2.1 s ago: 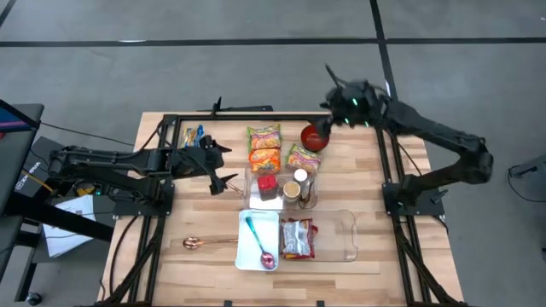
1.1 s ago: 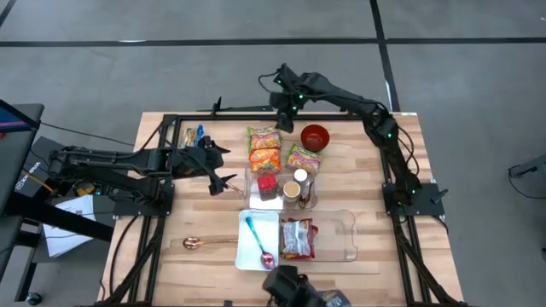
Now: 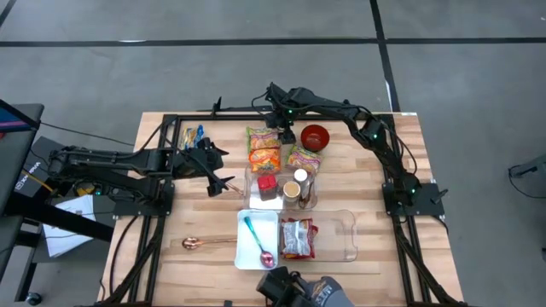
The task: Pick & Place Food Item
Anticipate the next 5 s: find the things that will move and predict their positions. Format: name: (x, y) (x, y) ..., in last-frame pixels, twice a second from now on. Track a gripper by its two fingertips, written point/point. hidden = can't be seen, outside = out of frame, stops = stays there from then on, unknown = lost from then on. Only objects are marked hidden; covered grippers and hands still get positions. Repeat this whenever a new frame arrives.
robot's left gripper: (229, 153)/(234, 175) (229, 154)/(235, 176) (229, 154)/(235, 176) (229, 154)/(235, 176) (229, 154)/(235, 176) (230, 154)/(235, 176) (230, 154)/(235, 176) (232, 148)/(239, 170) (242, 131)/(245, 148) (248, 120)/(249, 136) (250, 128)/(248, 141)
robot's right gripper: (279, 139)/(276, 127) (273, 131)/(270, 118) (269, 134)/(267, 122) (274, 136)/(272, 124) (278, 136)/(275, 124) (280, 133)/(277, 121) (280, 139)/(277, 128) (281, 133)/(280, 122) (290, 149)/(287, 139) (295, 150)/(291, 140) (303, 154)/(297, 142)

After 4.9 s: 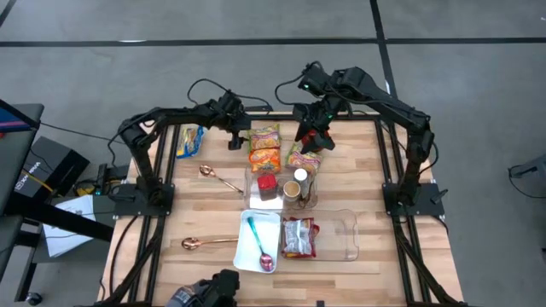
green and pink noodle packet: (264, 137) (262, 136) (261, 134) (260, 133) (256, 130) (262, 148) (267, 153) (277, 148) (282, 142) (284, 135) (289, 131)
robot's left gripper: (249, 127)/(248, 141) (251, 133)/(249, 146) (246, 137)/(246, 138) (243, 131)/(243, 131) (246, 115)/(246, 115) (253, 139)/(253, 139) (255, 132)/(255, 132) (268, 130)/(268, 130) (269, 128)/(269, 128) (263, 119)/(263, 119) (276, 116)/(276, 116)
robot's right gripper: (302, 154)/(296, 142) (303, 157)/(297, 145) (303, 157)/(297, 145) (303, 156)/(296, 144) (303, 157)/(296, 144) (299, 143)/(295, 128) (310, 141)/(314, 122) (311, 158)/(316, 140) (305, 167)/(310, 151) (300, 169)/(307, 153) (289, 160)/(297, 147)

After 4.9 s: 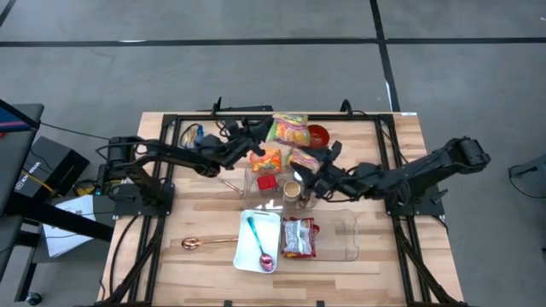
green and pink noodle packet: (288, 130) (293, 135) (294, 134) (299, 137) (302, 136) (305, 134) (311, 139) (320, 170) (332, 215) (347, 241) (336, 253)
robot's left gripper: (274, 117)/(274, 117) (281, 122)/(281, 122) (281, 121)/(281, 121) (284, 125)/(284, 125) (285, 126)/(285, 126) (286, 128)/(286, 128) (283, 123)/(285, 126) (258, 122)/(264, 134) (238, 127)/(246, 140) (238, 134)/(244, 147) (240, 139)/(245, 153)
robot's right gripper: (291, 162)/(299, 148) (290, 150)/(300, 138) (289, 150)/(300, 138) (292, 144)/(303, 132) (294, 141)/(306, 130) (298, 138)/(304, 132) (306, 138)/(313, 133) (310, 174)/(315, 168) (333, 224)/(338, 216) (347, 247)/(350, 237) (340, 261)/(340, 252)

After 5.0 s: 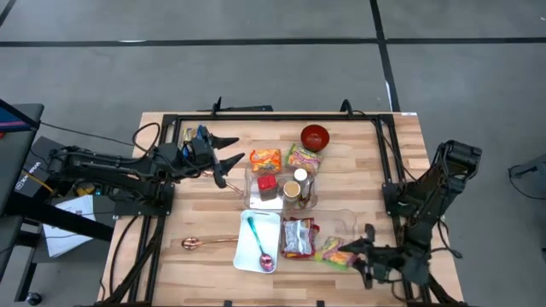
green and pink noodle packet: (336, 253) (343, 253) (334, 238) (336, 223) stops
robot's left gripper: (240, 139)/(245, 153) (243, 143)/(248, 157) (250, 143)/(255, 157) (250, 143)/(256, 158) (250, 144)/(256, 158) (247, 143)/(252, 157) (229, 120)/(239, 128) (225, 133)/(234, 138) (200, 128)/(210, 133) (196, 126)/(207, 131) (198, 127)/(204, 129)
robot's right gripper: (340, 261)/(340, 252) (346, 258)/(343, 250) (337, 242)/(334, 235) (330, 235)/(326, 222) (341, 239)/(339, 223) (345, 187)/(353, 172) (341, 162)/(352, 150) (340, 165)/(350, 153) stops

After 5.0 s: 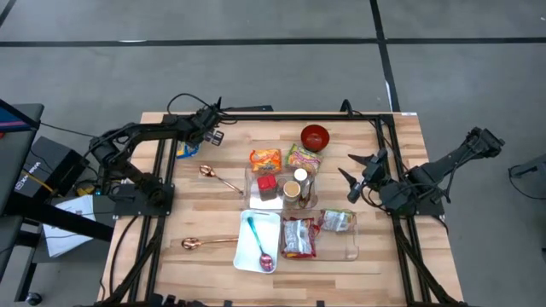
blue snack packet: (189, 142) (199, 138) (213, 145) (230, 159) (247, 174) (252, 178) (253, 179) (253, 180) (252, 181) (257, 172) (276, 171)
robot's left gripper: (198, 127)/(204, 129) (206, 127)/(206, 128) (226, 123)/(226, 123) (239, 141)/(239, 141) (248, 160)/(248, 160) (253, 169)/(253, 169) (253, 170)/(253, 170) (253, 173)/(253, 173) (253, 173)/(253, 173) (255, 150)/(254, 159) (239, 140)/(242, 153)
robot's right gripper: (339, 168)/(348, 155) (338, 169)/(347, 157) (335, 174)/(342, 160) (317, 168)/(321, 152) (299, 167)/(300, 150) (272, 169)/(272, 152) (261, 178)/(258, 162) (263, 180)/(260, 164) (262, 173)/(261, 172) (264, 168)/(264, 168) (288, 159)/(288, 159)

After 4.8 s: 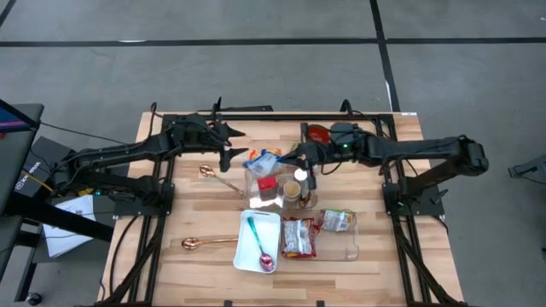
blue snack packet: (264, 163) (296, 183) (306, 205) (319, 230) (324, 241) (328, 239) (331, 237) (333, 232) stops
robot's left gripper: (246, 135)/(249, 149) (234, 152)/(237, 165) (239, 162)/(240, 176) (242, 167)/(243, 181) stops
robot's right gripper: (277, 160)/(277, 160) (303, 171)/(303, 171) (321, 201)/(321, 201) (328, 229)/(328, 229) (332, 240)/(332, 240) (340, 236)/(340, 236) (340, 234)/(340, 234) (339, 230)/(339, 230) (338, 221)/(339, 214) (340, 208)/(342, 197) (346, 178)/(352, 168)

